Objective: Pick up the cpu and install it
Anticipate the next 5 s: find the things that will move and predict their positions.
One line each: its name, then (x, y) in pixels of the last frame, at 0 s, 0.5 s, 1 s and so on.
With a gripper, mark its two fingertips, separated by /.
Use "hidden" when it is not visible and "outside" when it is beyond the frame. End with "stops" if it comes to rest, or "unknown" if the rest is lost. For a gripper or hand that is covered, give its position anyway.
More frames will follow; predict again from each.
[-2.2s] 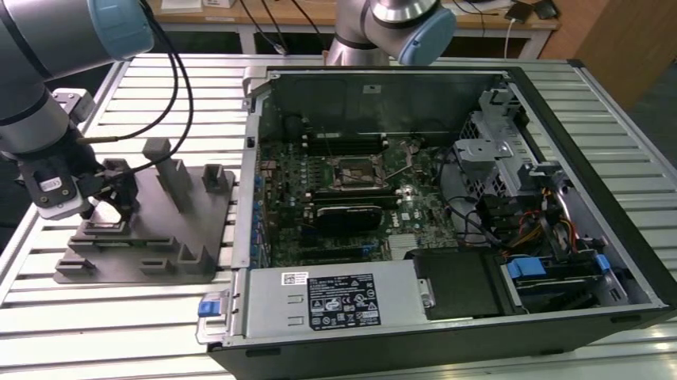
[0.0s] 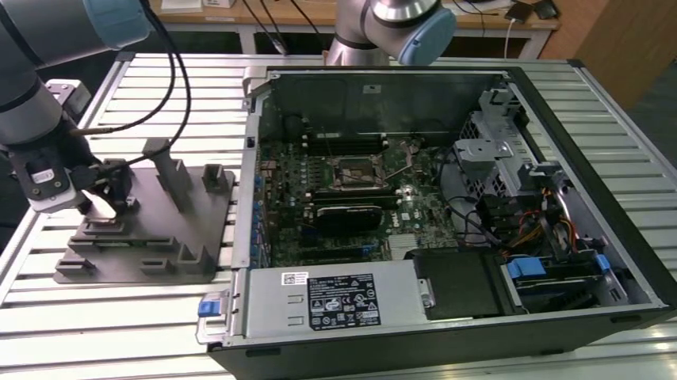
silver square CPU: (102, 208) (98, 204) (94, 199) (90, 195) (86, 190) (80, 184) (75, 177) (69, 170) (62, 162) (56, 155) (48, 147)
gripper: (125, 213)/(96, 213) (122, 209)/(92, 209) (119, 205)/(89, 204) (116, 201)/(85, 200) (113, 197)/(82, 196) (109, 191)/(77, 190) (104, 184)/(71, 183) (99, 177)/(65, 176) (94, 170)/(59, 169) (88, 162)/(53, 161) (82, 154)/(46, 153)

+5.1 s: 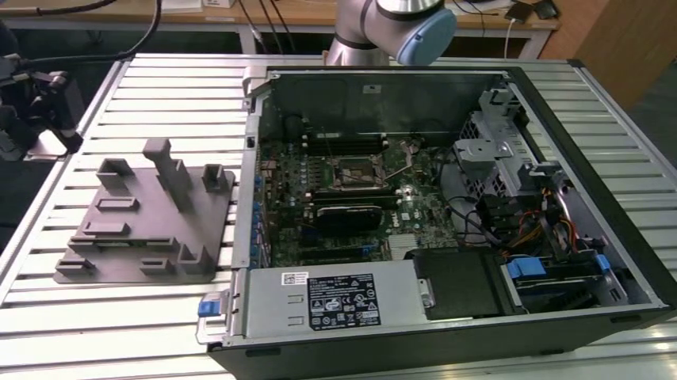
silver square CPU: (47, 146) (37, 135) (29, 125) (22, 116) (17, 109) (19, 109) (26, 109) (38, 109) (53, 109) (71, 108) (91, 108)
gripper: (81, 152)/(44, 151) (75, 143)/(37, 142) (68, 134)/(30, 133) (62, 125)/(22, 124) (57, 118)/(17, 117) (57, 118)/(17, 117) (65, 118)/(24, 117) (76, 118)/(36, 117) (91, 118)/(51, 117) (107, 118)/(68, 116) (125, 118)/(85, 116)

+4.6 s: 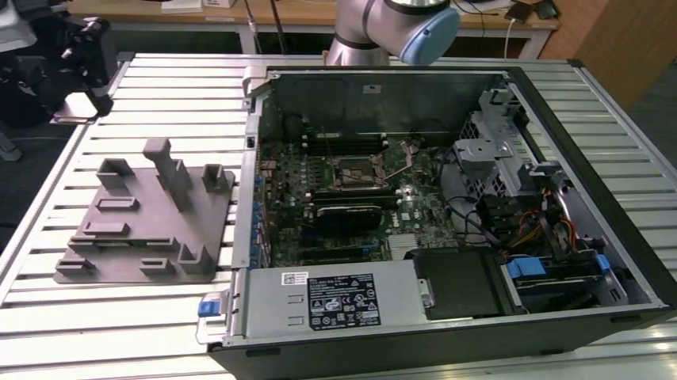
silver square CPU: (75, 108) (95, 108) (115, 107) (135, 107) (155, 107) (174, 106) (193, 106) (211, 106) (230, 106) (247, 106) (263, 105)
gripper: (111, 118)/(71, 116) (128, 118)/(89, 116) (147, 117)/(108, 116) (165, 117)/(126, 116) (184, 117)/(145, 116) (203, 117)/(164, 116) (221, 117)/(183, 116) (239, 117)/(201, 116) (255, 117)/(218, 115) (272, 116)/(234, 115) (287, 116)/(250, 115)

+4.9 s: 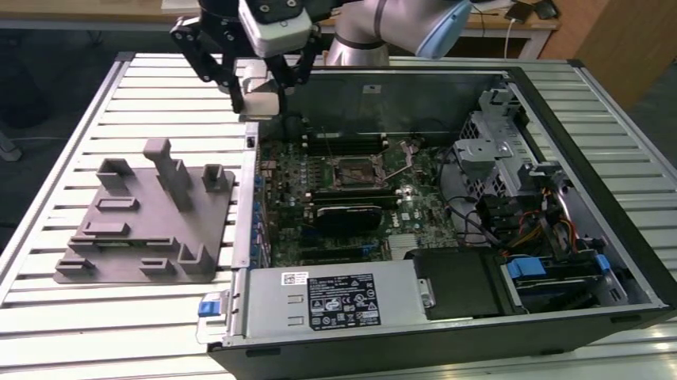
silver square CPU: (260, 106) (276, 104) (292, 104) (309, 104) (325, 104) (341, 104) (356, 104) (362, 104) (364, 106) (365, 111) (366, 116)
gripper: (284, 116)/(247, 115) (300, 116)/(262, 115) (315, 116)/(278, 115) (330, 116)/(294, 115) (346, 116)/(310, 115) (362, 116)/(326, 115) (377, 116)/(341, 114) (382, 116)/(346, 114) (382, 117)/(346, 115) (382, 122)/(347, 121) (383, 127)/(349, 126)

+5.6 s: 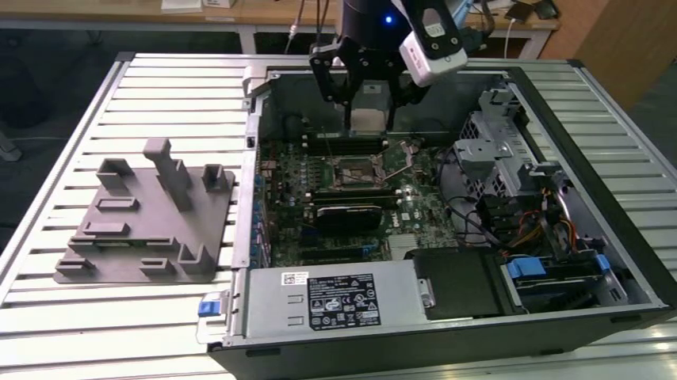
silver square CPU: (367, 121) (368, 125) (369, 129) (371, 132) (372, 136) (372, 139) (371, 141) (370, 142) (370, 144) stops
gripper: (384, 131)/(350, 130) (385, 136)/(351, 135) (386, 141)/(352, 140) (387, 143)/(354, 143) (387, 145)/(355, 145) (387, 147)/(355, 147) (386, 150)/(355, 149) (385, 151)/(354, 150) stops

